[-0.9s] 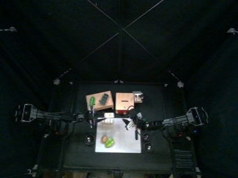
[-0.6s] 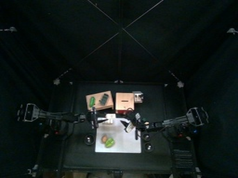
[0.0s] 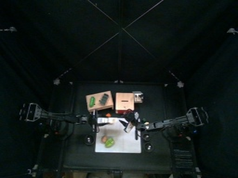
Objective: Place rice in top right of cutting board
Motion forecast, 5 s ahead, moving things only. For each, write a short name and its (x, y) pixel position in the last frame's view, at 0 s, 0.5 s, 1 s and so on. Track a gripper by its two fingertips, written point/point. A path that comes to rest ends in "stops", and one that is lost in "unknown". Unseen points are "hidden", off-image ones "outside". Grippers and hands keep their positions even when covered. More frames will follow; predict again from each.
white rice piece: (112, 120) (112, 123) (112, 124) (111, 125) (111, 126) (114, 126) (119, 126) (125, 126) (129, 126) (130, 125) (131, 126)
left gripper: (109, 123)/(109, 117) (109, 126)/(109, 120) (108, 127)/(109, 122) (108, 128)/(109, 122) (108, 129)/(109, 123) (108, 128)/(108, 123) (107, 127)/(108, 121) (107, 126)/(107, 119) stops
right gripper: (119, 120)/(123, 114) (116, 126)/(119, 120) (113, 130)/(116, 120) (112, 130)/(115, 121) (111, 130)/(114, 122) (113, 129)/(115, 123) (118, 129)/(120, 124) (123, 129)/(124, 125) (127, 128)/(127, 124) stops

